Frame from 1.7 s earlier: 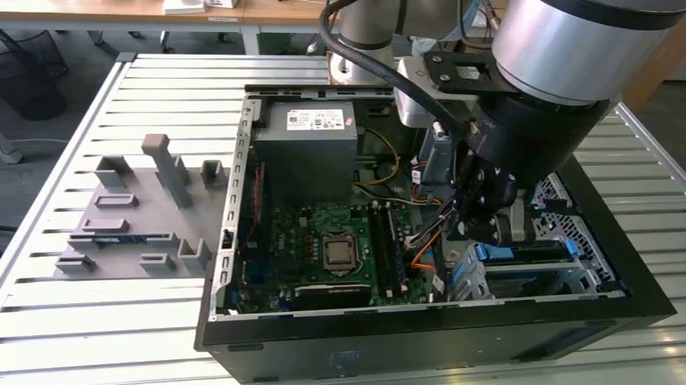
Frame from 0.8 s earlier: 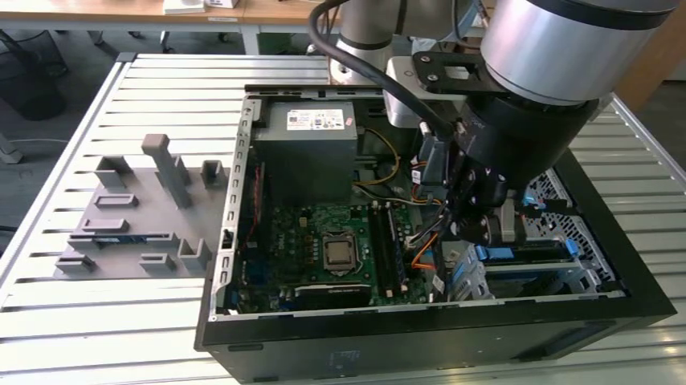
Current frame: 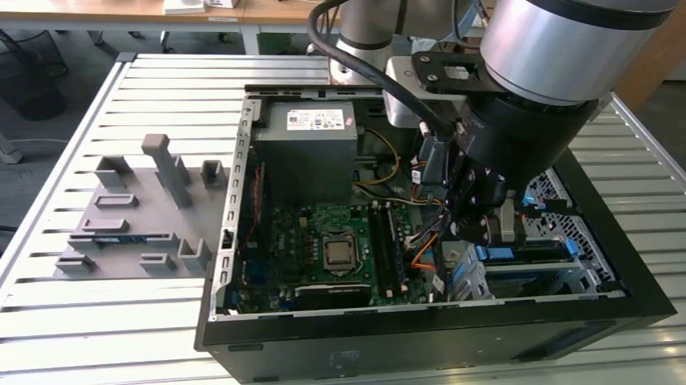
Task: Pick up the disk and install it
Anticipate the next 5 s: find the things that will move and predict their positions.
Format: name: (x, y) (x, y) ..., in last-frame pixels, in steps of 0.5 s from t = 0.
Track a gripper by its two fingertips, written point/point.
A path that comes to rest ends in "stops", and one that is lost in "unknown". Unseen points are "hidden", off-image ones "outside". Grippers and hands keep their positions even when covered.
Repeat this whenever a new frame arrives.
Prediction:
gripper: (450, 235)/(450, 235) (451, 235)/(451, 235) (451, 235)/(451, 235) (453, 234)/(454, 235) (459, 234)/(459, 235) (464, 234)/(464, 234) (471, 233)/(472, 234) (488, 232)/(488, 233) (503, 231)/(503, 232) (504, 232)/(504, 232) (509, 231)/(509, 232)

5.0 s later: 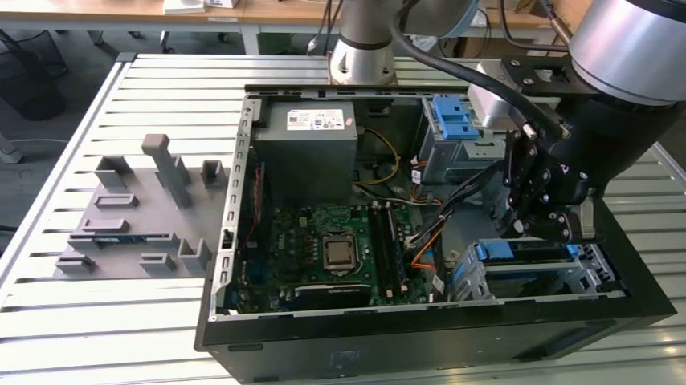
gripper: (509, 231)/(509, 232) (523, 230)/(524, 231) (545, 229)/(545, 230) (562, 228)/(562, 229) (568, 222)/(568, 222) (565, 210)/(566, 210) (559, 197)/(560, 197) (558, 197)/(558, 197) (550, 191)/(556, 201) (549, 190)/(555, 201) (548, 195)/(558, 209)

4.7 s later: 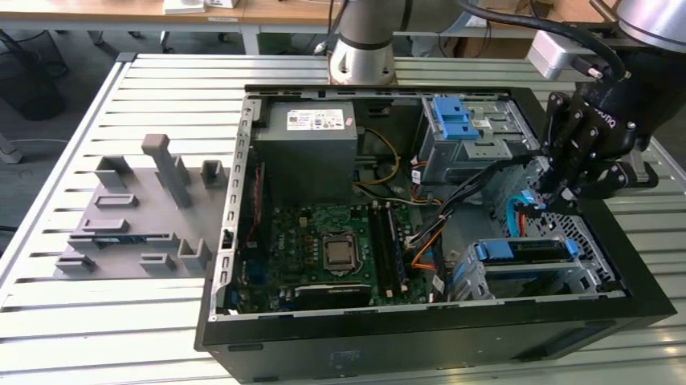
gripper: (548, 190)/(557, 205) (548, 199)/(557, 212) (550, 203)/(553, 208) (545, 195)/(548, 200) (545, 203)/(548, 208) (545, 215)/(547, 220) (545, 220)/(547, 226) (542, 217)/(544, 223) (543, 224)/(545, 230) stops

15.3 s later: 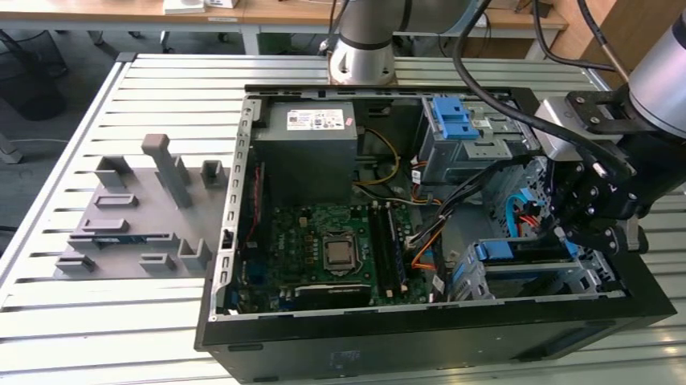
gripper: (549, 234)/(549, 234) (549, 233)/(549, 233) (549, 233)/(549, 233) (547, 233)/(547, 233) (544, 232)/(544, 233) (549, 226)/(549, 226) (549, 224)/(549, 225) (544, 224)/(544, 225) (547, 219)/(548, 220) (551, 215)/(551, 215) (552, 210)/(552, 211)

